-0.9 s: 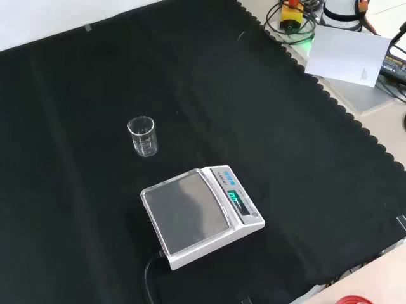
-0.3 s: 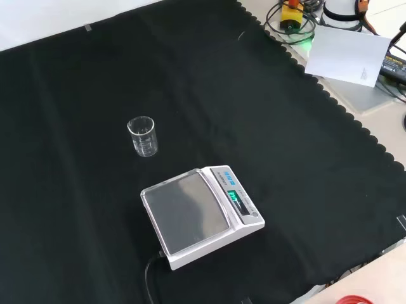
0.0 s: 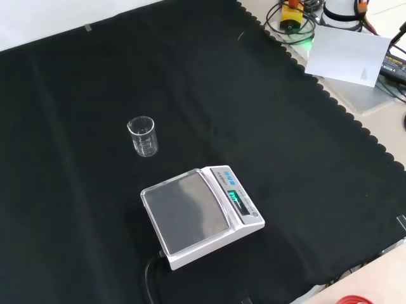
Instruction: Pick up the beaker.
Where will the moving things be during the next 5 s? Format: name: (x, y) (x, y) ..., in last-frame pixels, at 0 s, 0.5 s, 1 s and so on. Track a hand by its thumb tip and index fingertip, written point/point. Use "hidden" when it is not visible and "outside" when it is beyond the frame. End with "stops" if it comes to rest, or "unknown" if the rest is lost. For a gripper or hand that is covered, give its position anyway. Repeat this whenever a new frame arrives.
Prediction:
clear glass beaker: (143, 136) (143, 136) (143, 136) (143, 136) (143, 136) (143, 136) (143, 136) (140, 136) (145, 132) (140, 132) (134, 133)
white robot hand: outside (178, 29)/(119, 3) (154, 53)/(96, 27) (133, 87)/(76, 65) (148, 115)/(91, 103) (166, 108)/(107, 99) (165, 124)/(109, 121) (158, 136)/(113, 138) (161, 138)/(127, 135) (157, 138)/(124, 134) (152, 139)/(116, 134)

